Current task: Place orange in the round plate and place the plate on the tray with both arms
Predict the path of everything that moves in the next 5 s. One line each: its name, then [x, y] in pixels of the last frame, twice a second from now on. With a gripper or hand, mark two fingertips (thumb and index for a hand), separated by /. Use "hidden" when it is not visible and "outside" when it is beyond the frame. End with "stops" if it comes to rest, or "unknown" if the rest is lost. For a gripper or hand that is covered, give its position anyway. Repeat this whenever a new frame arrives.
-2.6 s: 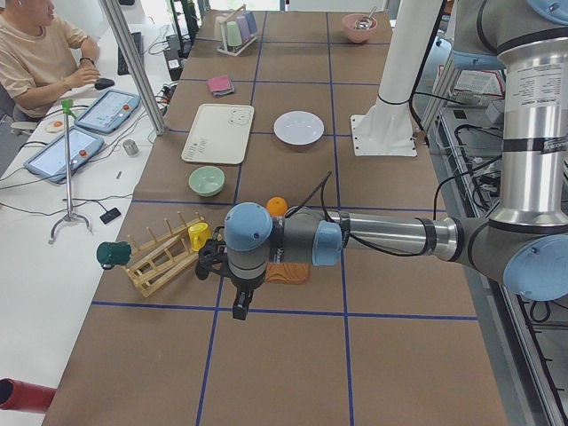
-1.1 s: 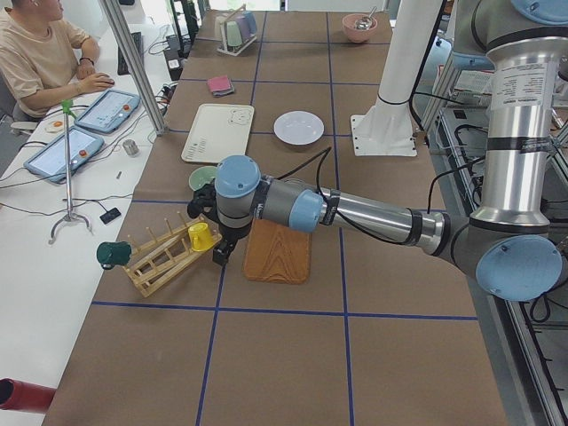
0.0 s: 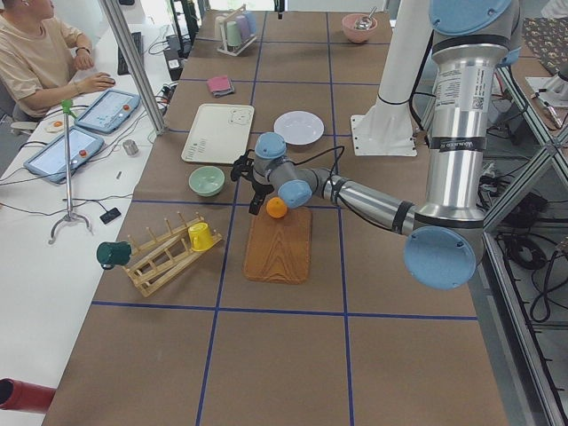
orange: [277, 208] [277, 208] [276, 209] [276, 209] [275, 207] [279, 187] [284, 162] [288, 136] [296, 127] [303, 126] [303, 123]
left gripper: [253, 214]/[259, 206] [263, 215]/[269, 207] [267, 217]/[273, 208] [270, 218]/[276, 209] [270, 215]/[276, 206] [275, 195]/[280, 186] [281, 169]/[284, 160] [288, 143]/[289, 135] [293, 132]/[295, 124] [292, 132]/[294, 125] [265, 141]/[269, 134]
right gripper: [280, 20]/[280, 16] [280, 20]/[280, 17] [280, 21]/[280, 18] [280, 22]/[280, 19] [280, 23]/[280, 19] [279, 29]/[279, 25] [277, 37]/[277, 33] [275, 45]/[275, 41] [275, 57]/[275, 52] [277, 68]/[278, 62] [284, 70]/[285, 65]
hand on the right: [77, 67]/[86, 69] [108, 46]/[117, 42] stops

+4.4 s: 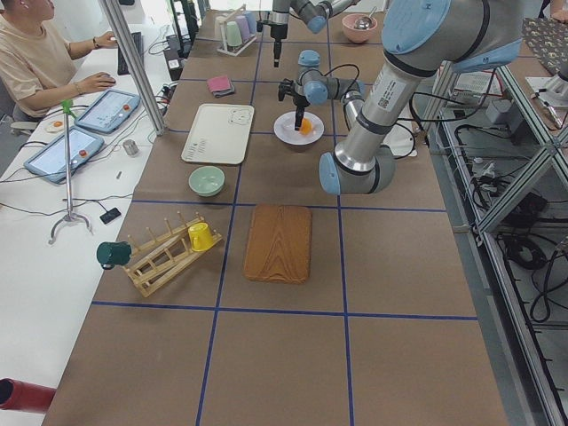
orange: [304, 126] [303, 124] [304, 124] [305, 124] [305, 123] [304, 125] [301, 127] [298, 128] [289, 126] [269, 115] [249, 106]
white round plate: [298, 128] [298, 128] [298, 128] [298, 128] [298, 128] [298, 128] [297, 128] [295, 129] [289, 125] [274, 116] [257, 108]
left gripper: [297, 130]/[299, 123] [272, 136]/[276, 129] [230, 180]/[235, 175] [189, 237]/[196, 234] [172, 326]/[181, 321] [178, 342]/[188, 338] stops
right gripper: [276, 67]/[277, 62] [282, 69]/[283, 64] [291, 83]/[290, 79] [300, 98]/[296, 94] [305, 102]/[299, 96] [308, 107]/[302, 101] [306, 111]/[301, 106] [304, 115]/[301, 112] [298, 115]/[296, 113] [284, 107]/[282, 104] [268, 101]/[267, 98]

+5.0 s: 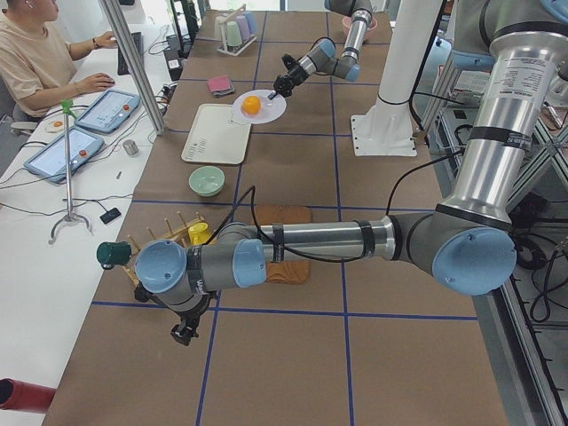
orange: [251, 105] [218, 124] [212, 129] [210, 132] stops
white round plate: [259, 106] [227, 123] [220, 128] [216, 132] stops
left gripper: [181, 344]/[191, 339] [181, 344]/[191, 339] [181, 344]/[190, 338] [180, 343]/[190, 337] [186, 346]/[195, 340] [204, 336]/[210, 329] [214, 326]/[220, 318] [223, 317]/[228, 306] [225, 314]/[230, 303] [227, 312]/[232, 301] [231, 314]/[235, 304]
right gripper: [271, 99]/[269, 97] [240, 114]/[238, 112] [238, 113]/[233, 111] [241, 110]/[232, 108] [238, 86]/[235, 83] [245, 51]/[246, 46] [262, 32]/[262, 28] [280, 15]/[280, 11] [287, 12]/[287, 9] [292, 12]/[292, 8] [294, 13]/[294, 10]

